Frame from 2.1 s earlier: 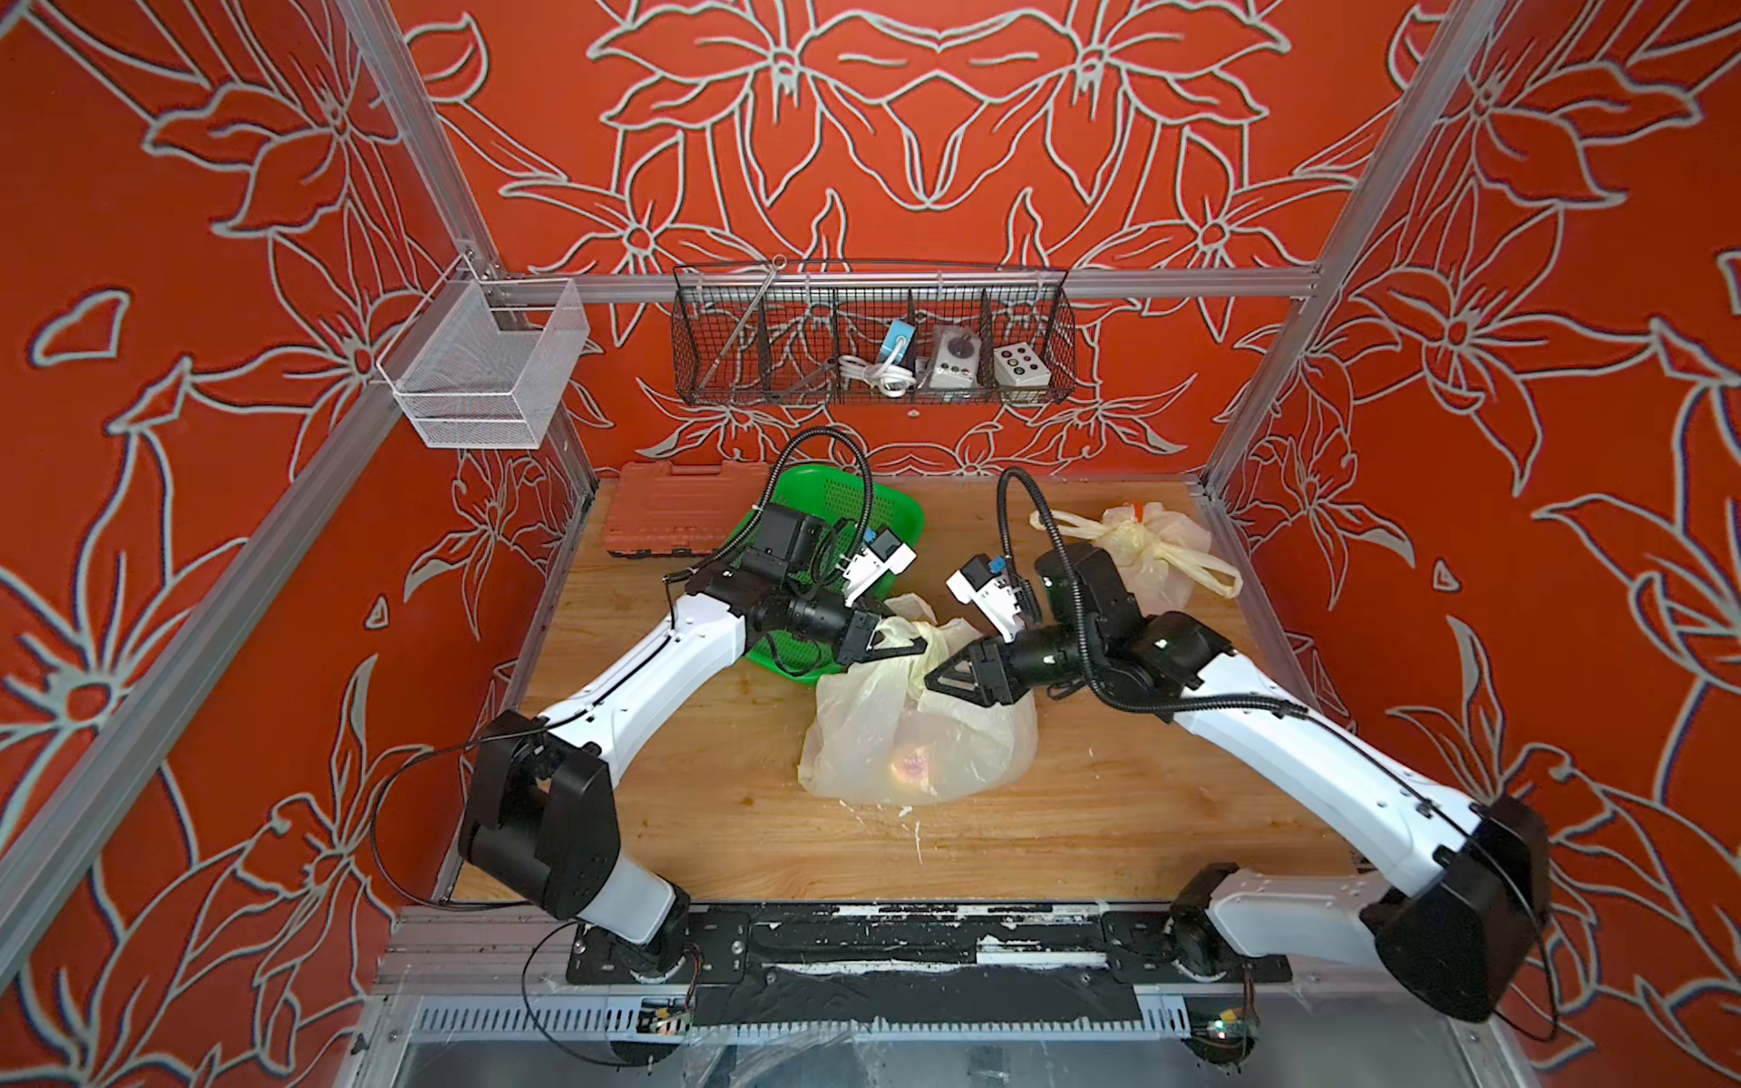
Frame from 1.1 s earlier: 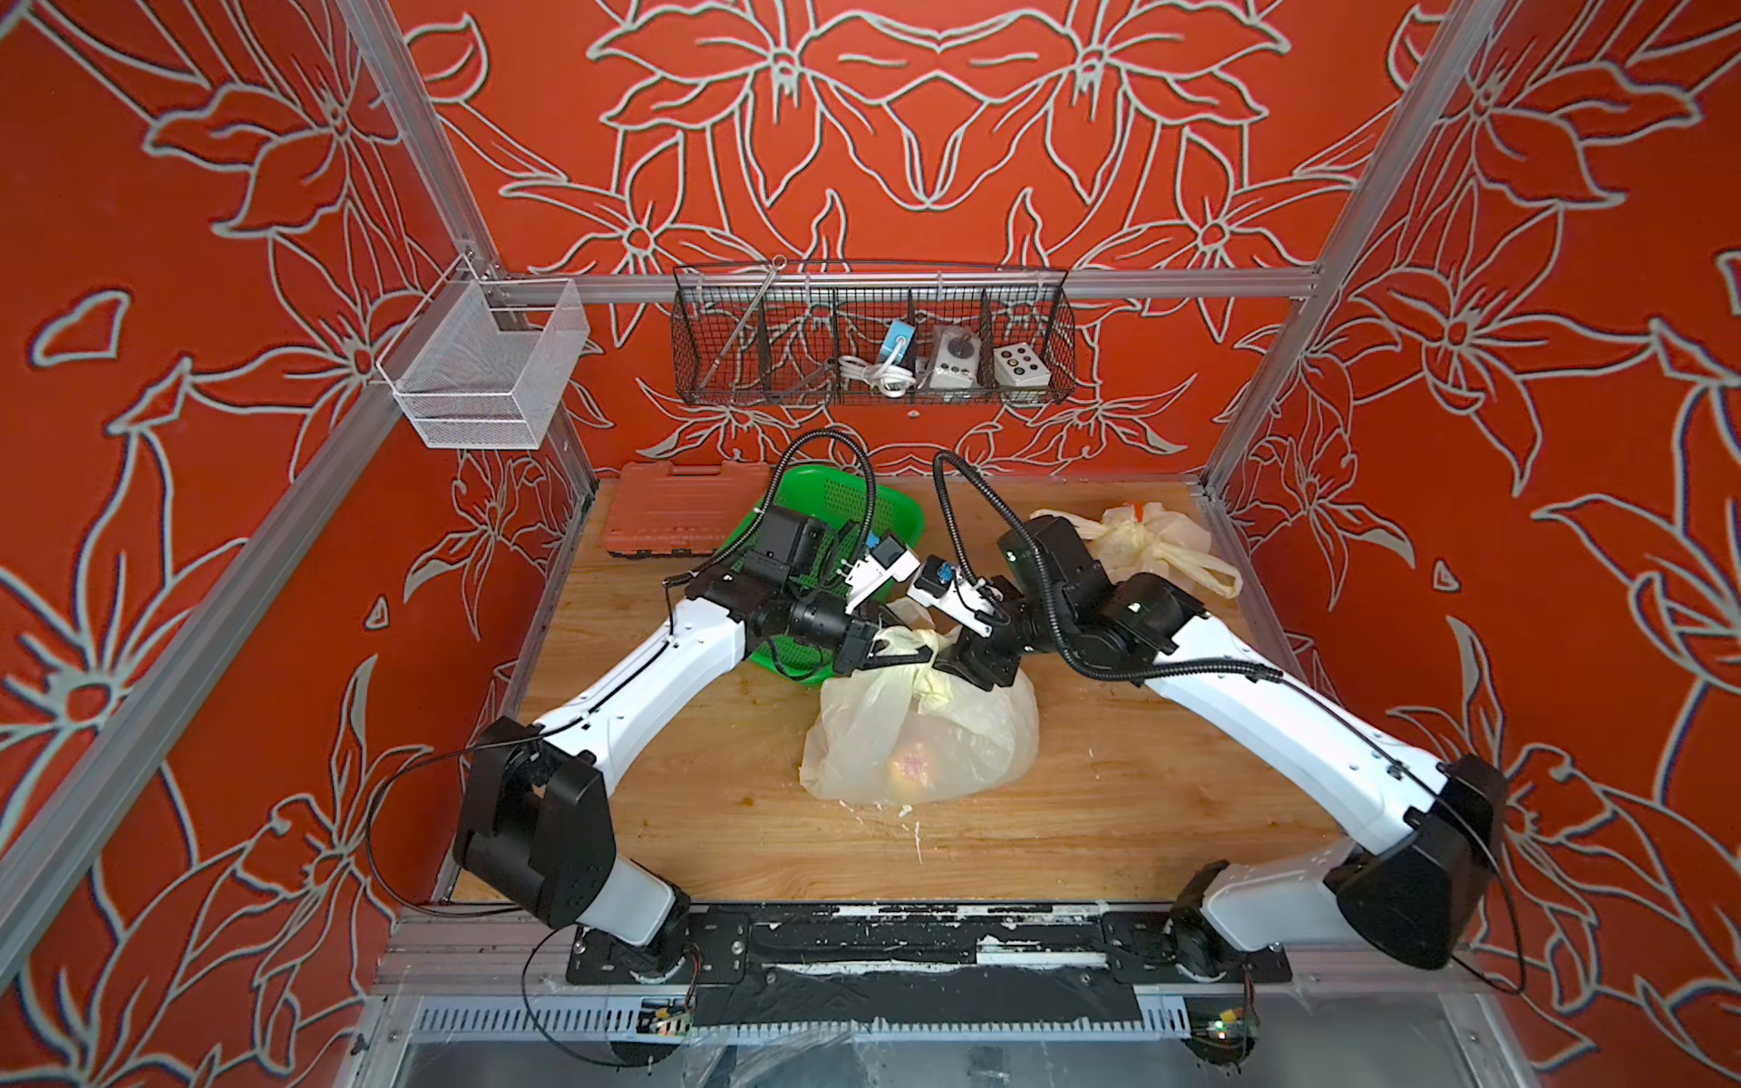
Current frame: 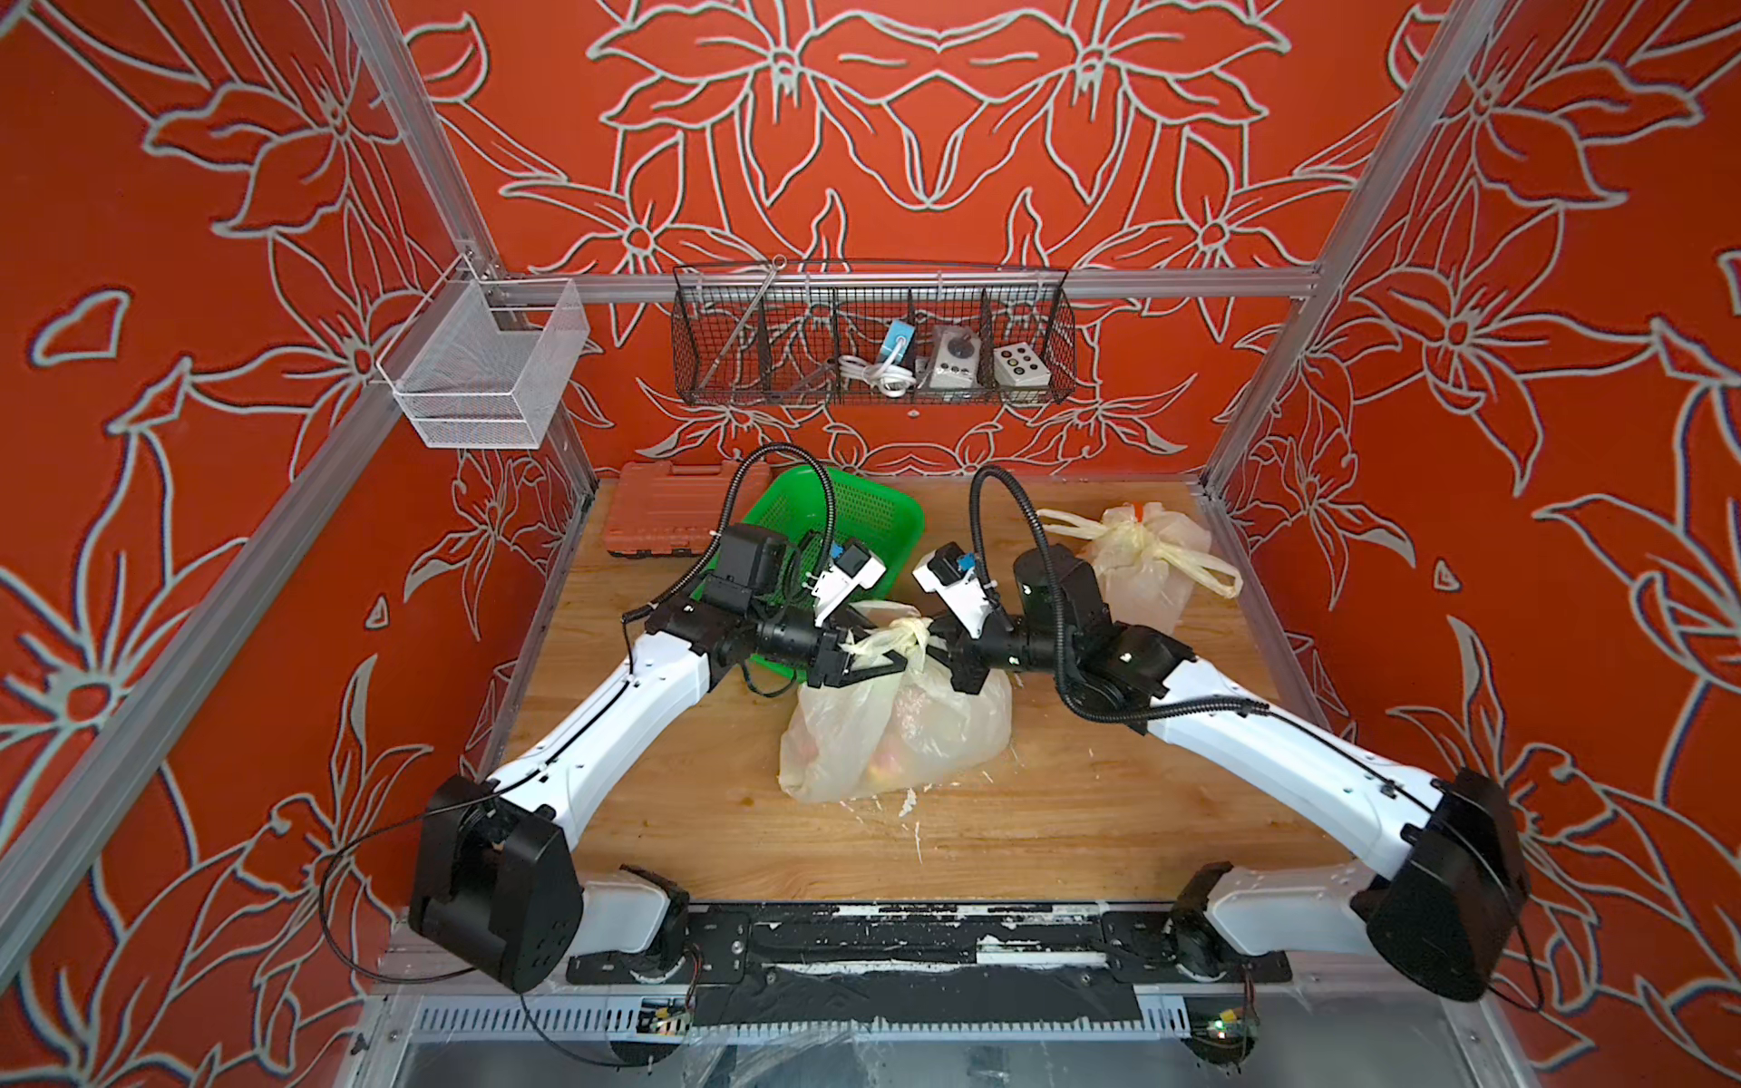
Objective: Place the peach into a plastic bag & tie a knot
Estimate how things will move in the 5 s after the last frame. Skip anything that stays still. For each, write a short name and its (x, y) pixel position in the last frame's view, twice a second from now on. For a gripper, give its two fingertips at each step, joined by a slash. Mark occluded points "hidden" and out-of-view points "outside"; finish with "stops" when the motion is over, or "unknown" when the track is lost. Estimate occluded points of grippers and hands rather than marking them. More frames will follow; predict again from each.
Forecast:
peach: (887, 764) (868, 789) (852, 764) (853, 758) (888, 770) (905, 777) (893, 785) (883, 792) (879, 794) (879, 794) (862, 789)
robot's left gripper: (899, 651)/(903, 664) (943, 657)/(948, 675) (888, 645)/(902, 679) (858, 611)/(866, 621) (919, 635)/(932, 659) (936, 636)/(948, 661) (894, 642)/(910, 668) (854, 629)/(870, 649) (860, 636)/(876, 656) (891, 643)/(906, 665) (857, 625)/(879, 651)
robot's right gripper: (906, 634)/(906, 633) (904, 613)/(905, 612) (919, 601)/(920, 601) (923, 604)/(923, 604) (906, 615)/(909, 608) (897, 612)/(904, 595) (897, 615)/(902, 599) (885, 624)/(890, 610) (860, 637)/(867, 621) (844, 624)/(846, 620) (861, 592)/(861, 592)

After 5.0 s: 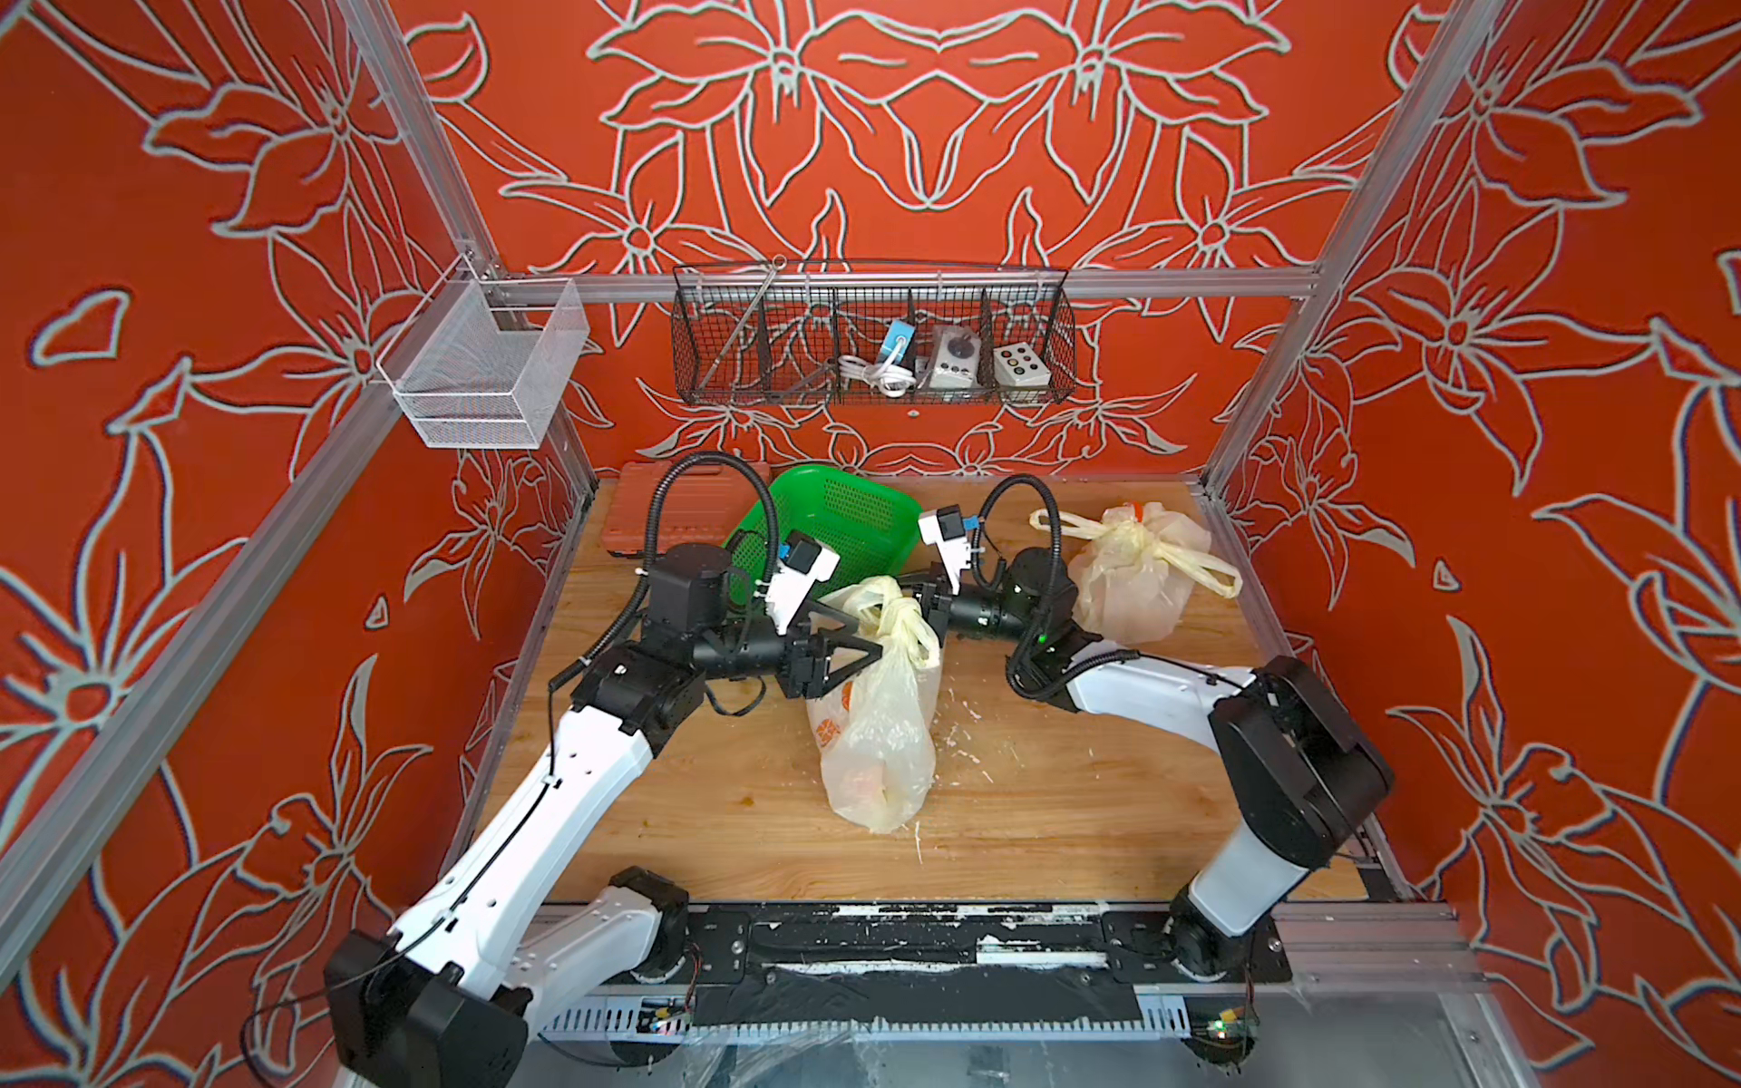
robot's left gripper: (857, 625)/(879, 651) (856, 635)/(868, 649) (863, 625)/(878, 643) (864, 636)/(880, 656) (863, 661)/(868, 666) (868, 644)/(881, 654) (864, 624)/(879, 633) (874, 618)/(889, 629) (874, 640)/(875, 641) (868, 636)/(869, 637) (898, 641)/(898, 642)
robot's right gripper: (861, 592)/(861, 592) (861, 598)/(861, 597) (868, 619)/(869, 610) (867, 629)/(868, 626) (864, 616)/(864, 616) (864, 620)/(864, 619) (863, 615)/(863, 614) (858, 615)/(859, 614) (873, 621)/(873, 615) (945, 634)/(958, 622) (951, 638)/(974, 618)

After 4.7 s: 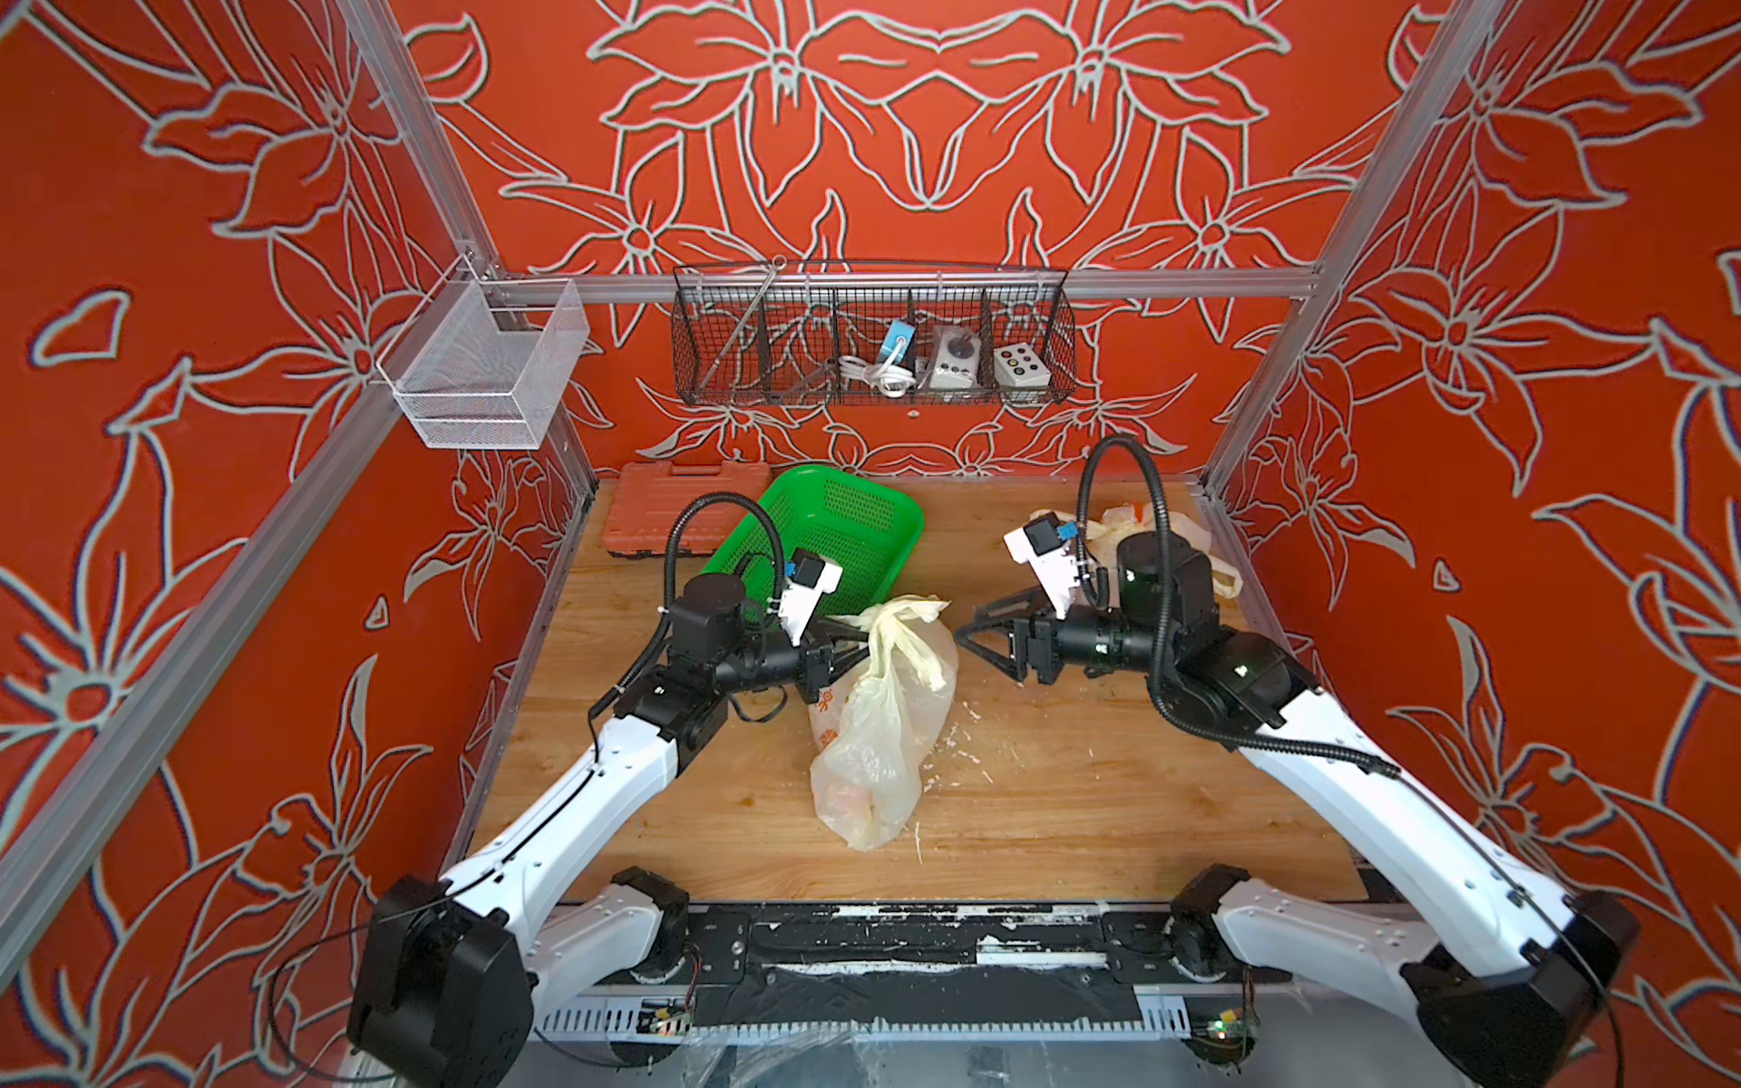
translucent plastic bag: (881, 721) (900, 724) (903, 726) (905, 724) (907, 720) (913, 714) (923, 703) (933, 692) (939, 682) stops
peach: (846, 805) (852, 802) (852, 809) (852, 805) (853, 798) (863, 787) (886, 770) (909, 753) (922, 741) stops
robot's left gripper: (879, 640)/(879, 641) (902, 645)/(903, 647) (903, 654)/(904, 655) (907, 647)/(907, 648) (911, 656)/(911, 657) (927, 624)/(927, 624) (890, 591)/(902, 610) (909, 594)/(933, 656) (940, 593)/(947, 609) (920, 592)/(921, 593) (922, 604)/(923, 605)
robot's right gripper: (955, 633)/(974, 615) (954, 639)/(977, 619) (963, 614)/(966, 611) (970, 669)/(970, 668) (956, 672)/(961, 666) (975, 657)/(1009, 614) (979, 576)/(980, 575) (958, 568)/(958, 568) (934, 571)/(942, 570) (1070, 617)/(1113, 601) (1022, 609)/(1062, 582)

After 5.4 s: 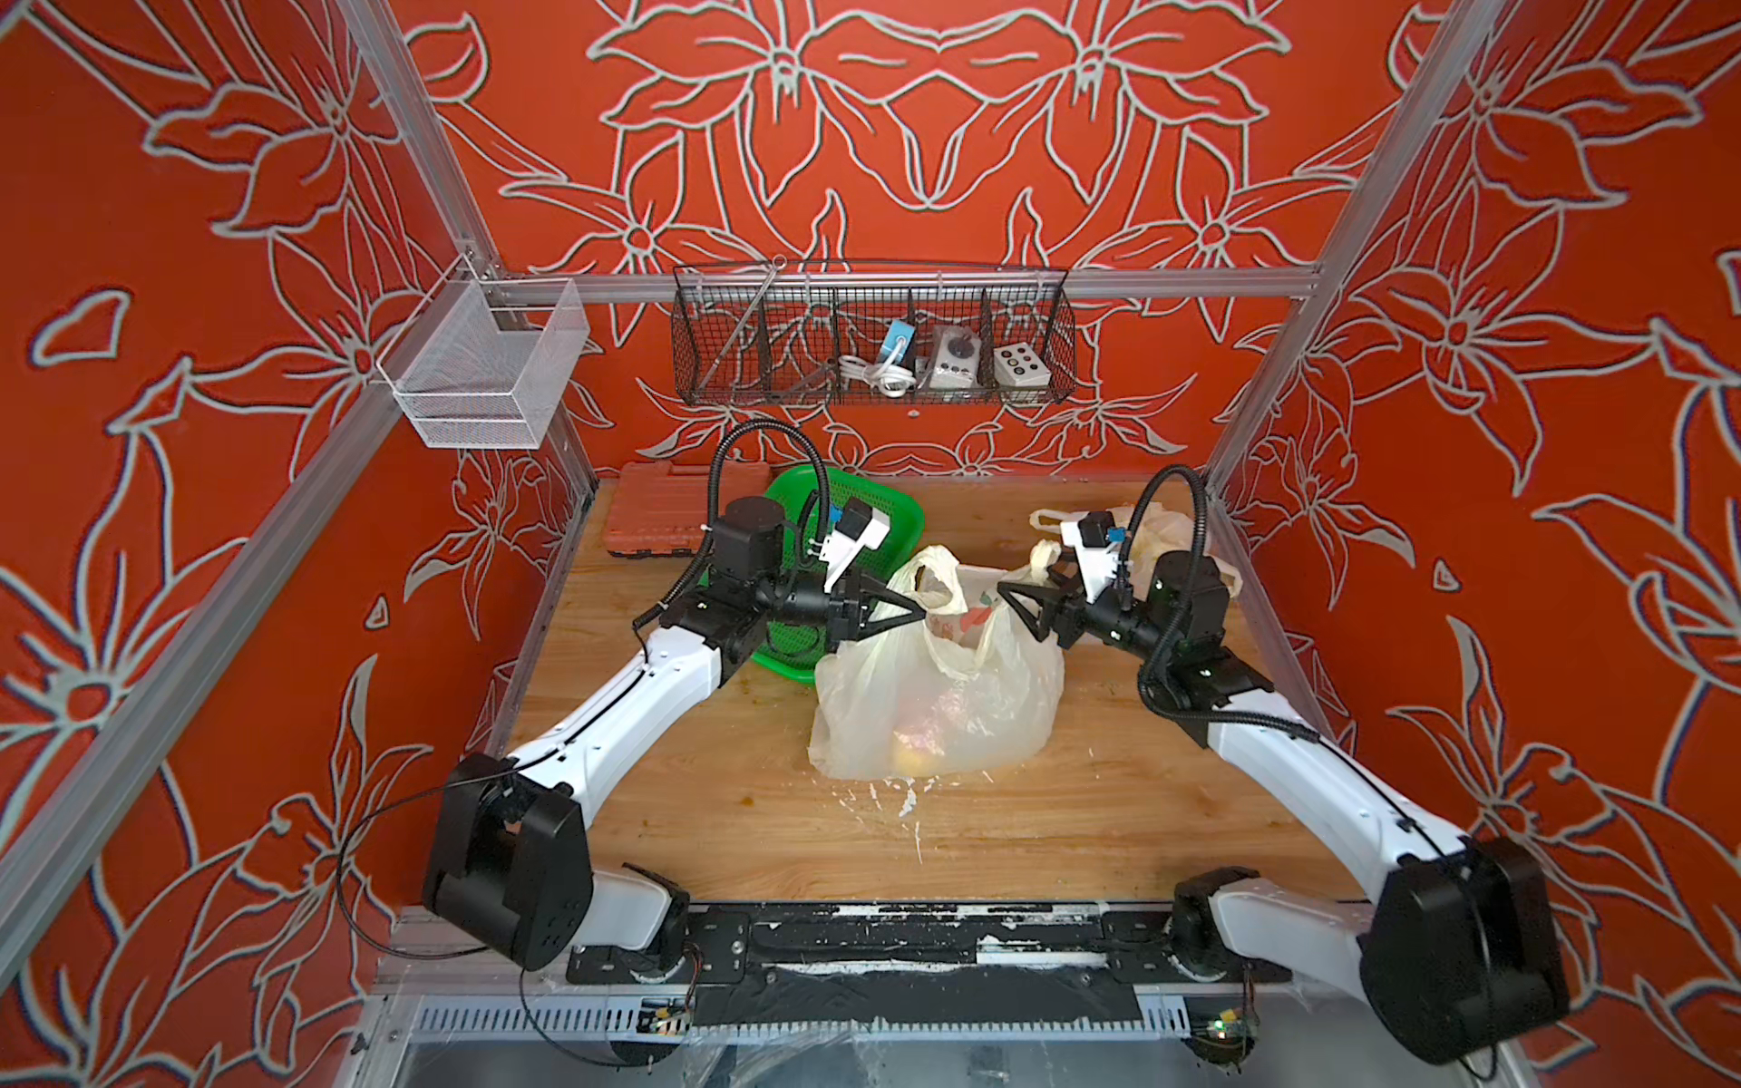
translucent plastic bag: (939, 675) (936, 664) (952, 729) (952, 732) (952, 734) (950, 732) (949, 727) (947, 735) (946, 740) (943, 738) (936, 729)
peach: (919, 740) (911, 734) (928, 789) (930, 792) (930, 792) (928, 794) (928, 794) (930, 798) (930, 800) (929, 797) (925, 786)
robot's left gripper: (923, 611)/(923, 612) (925, 574)/(925, 574) (969, 641)/(969, 641) (966, 638)/(977, 657) (974, 630)/(982, 652) (974, 628)/(982, 650) (977, 631)/(978, 633) (970, 644)/(970, 645) (967, 653)/(967, 654) (959, 647)/(959, 649) (948, 630)/(948, 631)
robot's right gripper: (1000, 585)/(1030, 560) (1003, 594)/(1004, 593) (987, 629)/(988, 628) (968, 644)/(969, 643) (958, 651)/(959, 651) (956, 653)/(957, 652) (950, 660)/(951, 659) (1003, 614)/(1032, 594) (985, 581)/(988, 580) (960, 596)/(981, 589) (1003, 609)/(1004, 609)

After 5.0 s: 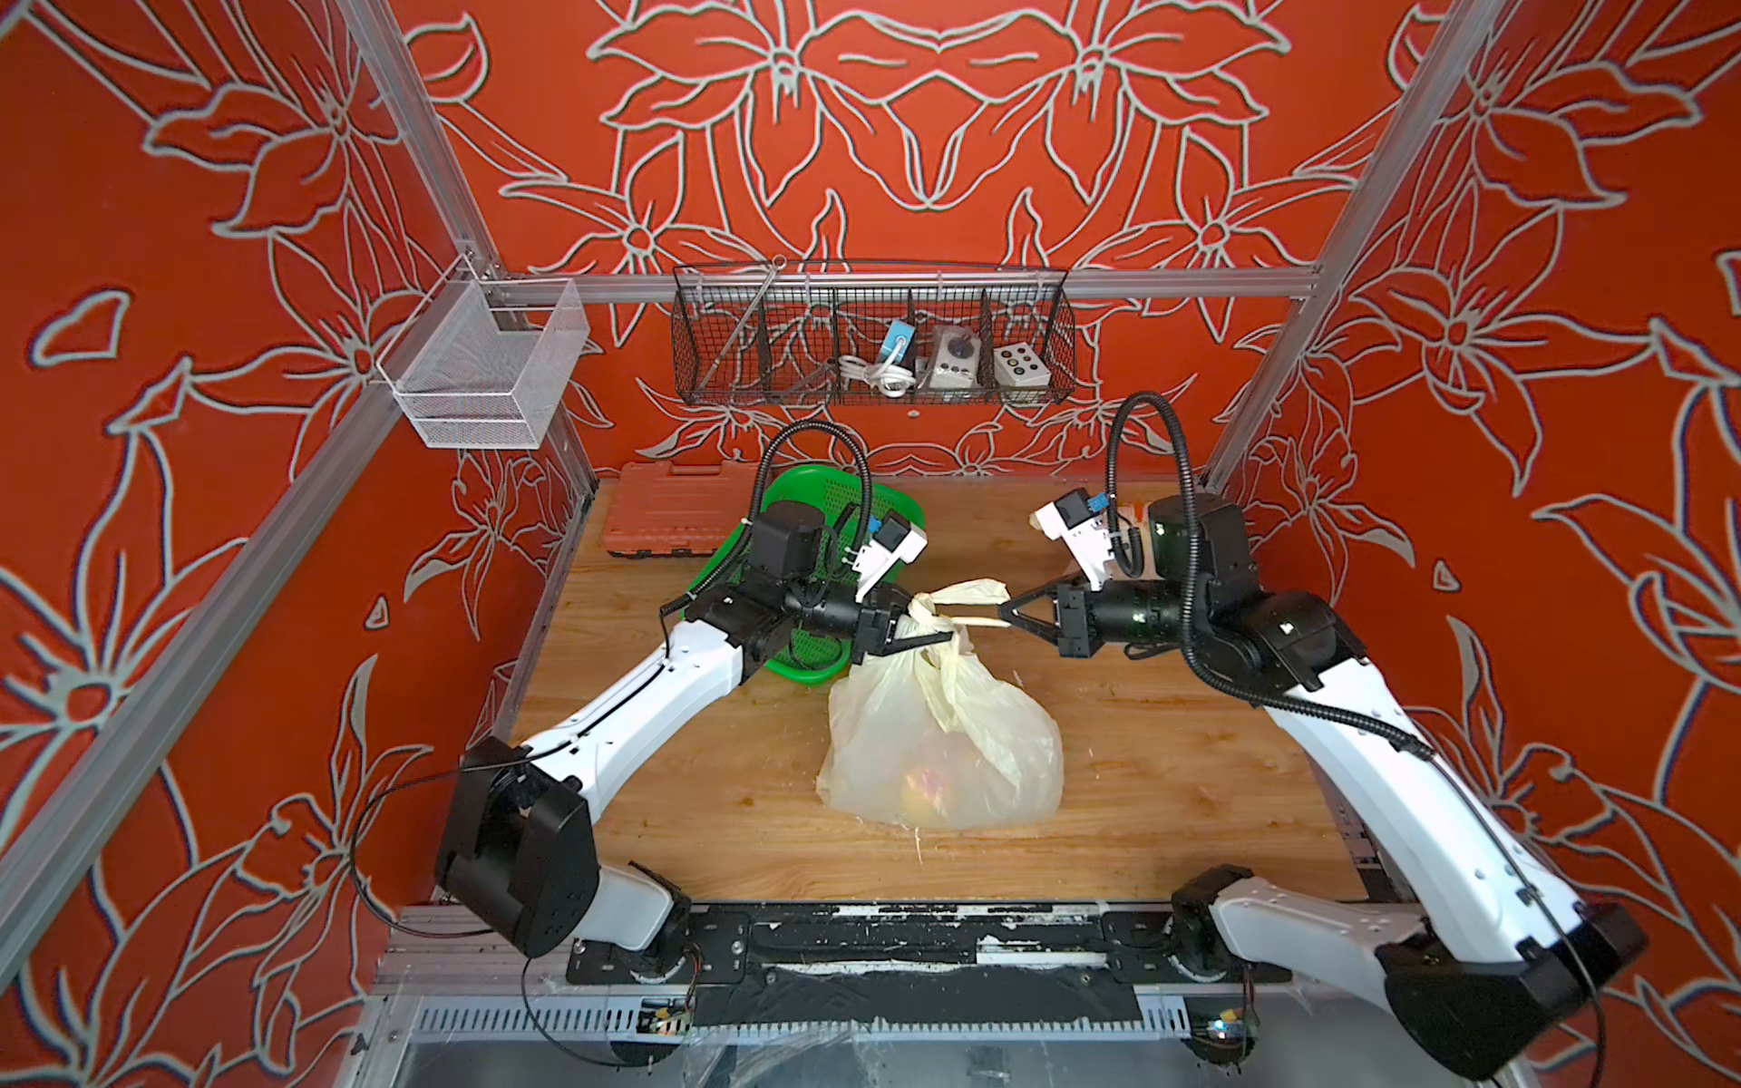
peach: (925, 786) (922, 794) (919, 800) (919, 800) (920, 800) (922, 800) (925, 798) (927, 797) (926, 795) (911, 792) (857, 808)
robot's left gripper: (948, 630)/(948, 631) (942, 643)/(943, 643) (927, 652)/(930, 654) (904, 665)/(912, 671) (902, 672)/(911, 682) (910, 676)/(918, 685) (918, 674)/(919, 675) (919, 679)/(919, 680) (921, 685)/(921, 686) (913, 675)/(916, 688) (909, 686)/(912, 696)
robot's right gripper: (1003, 609)/(1004, 609) (955, 689)/(956, 688) (910, 683)/(911, 683) (908, 687)/(909, 687) (907, 691)/(907, 691) (902, 698)/(903, 698) (900, 710)/(914, 704) (953, 703)/(978, 660) (913, 695)/(925, 662) (908, 664)/(909, 663) (906, 639)/(907, 638)

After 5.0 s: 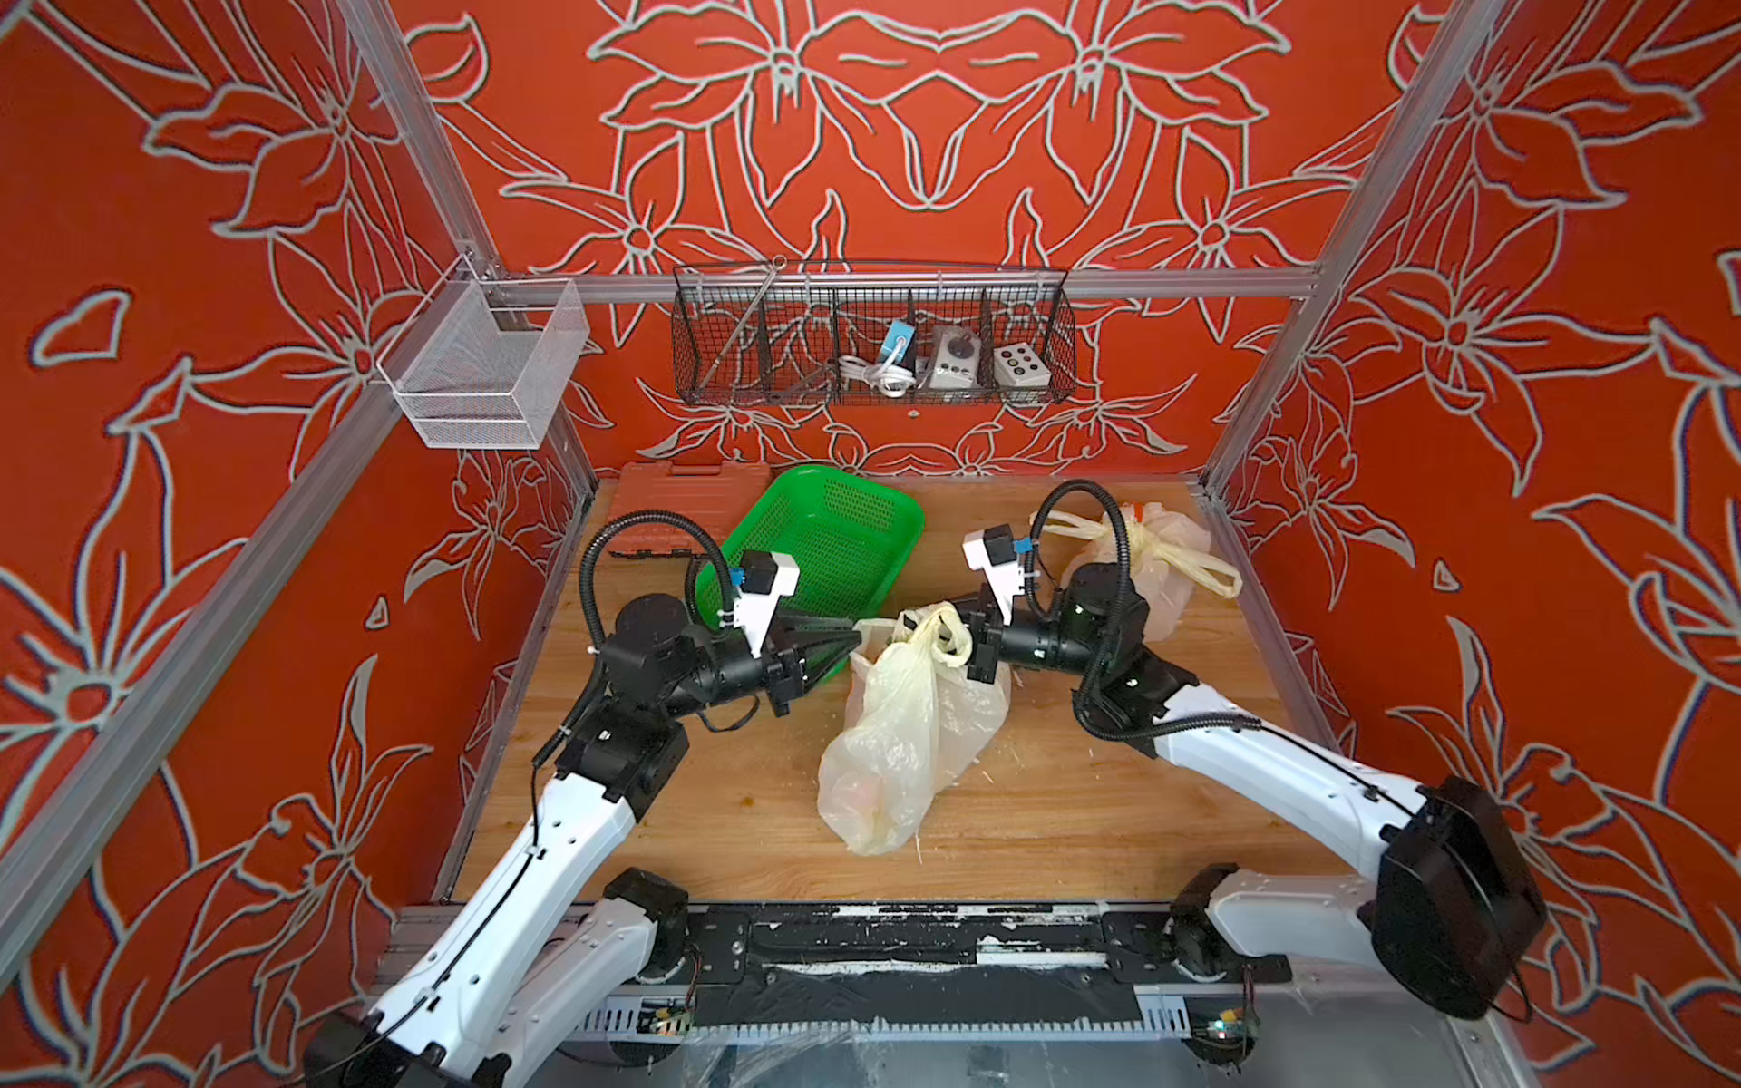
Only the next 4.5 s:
peach: (857, 808) (860, 781) (909, 778) (896, 795) (880, 801) (888, 798) (908, 805) (891, 807) (892, 800) (879, 792)
robot's left gripper: (909, 686)/(912, 696) (918, 689)/(928, 713) (851, 631)/(861, 647) (923, 658)/(928, 671) (903, 650)/(914, 663) (874, 618)/(880, 625) (927, 643)/(932, 649) (901, 636)/(908, 645) (910, 628)/(923, 641) (914, 623)/(921, 630)

